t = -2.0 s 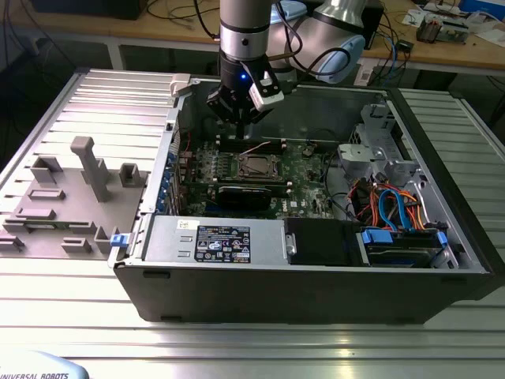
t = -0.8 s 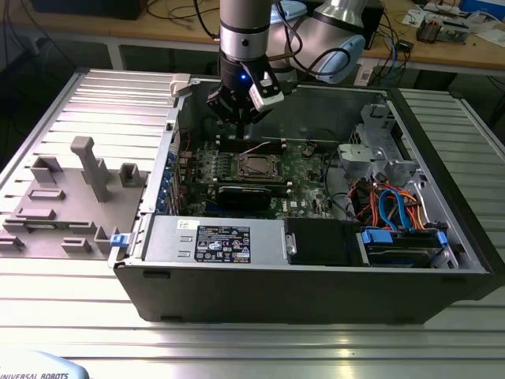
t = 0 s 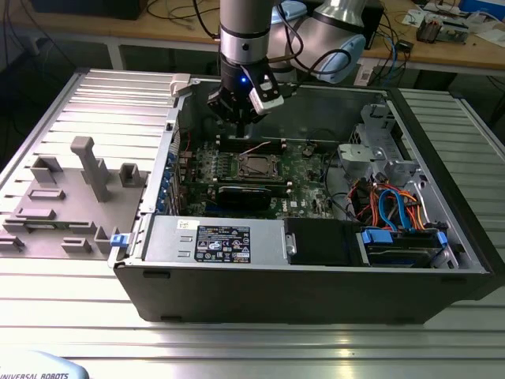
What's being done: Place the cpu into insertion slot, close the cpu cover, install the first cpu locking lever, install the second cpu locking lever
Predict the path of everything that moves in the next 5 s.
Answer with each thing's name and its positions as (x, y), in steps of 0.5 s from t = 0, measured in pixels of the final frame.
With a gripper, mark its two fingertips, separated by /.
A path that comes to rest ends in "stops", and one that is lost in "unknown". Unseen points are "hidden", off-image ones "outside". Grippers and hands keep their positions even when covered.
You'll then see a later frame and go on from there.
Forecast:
gripper: (240, 136)/(240, 136) (243, 137)/(242, 137) (245, 139)/(245, 139) (248, 140)/(247, 140) (250, 141)/(250, 141) (253, 142)/(253, 142) (256, 144)/(255, 144) (257, 144)/(256, 144) (259, 145)/(259, 145) (261, 146)/(260, 146) (263, 148)/(263, 148)

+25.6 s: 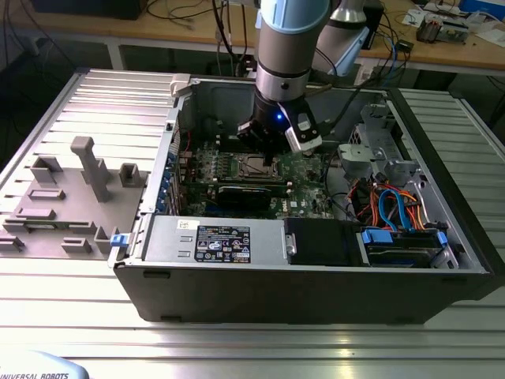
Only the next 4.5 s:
gripper: (268, 164)/(268, 164) (268, 169)/(267, 169) (265, 170)/(265, 170) (260, 172)/(260, 172) (255, 172)/(254, 172) (250, 174)/(250, 174) (247, 175)/(247, 175) (244, 178)/(244, 178) (244, 179)/(243, 179) (239, 180)/(238, 180)

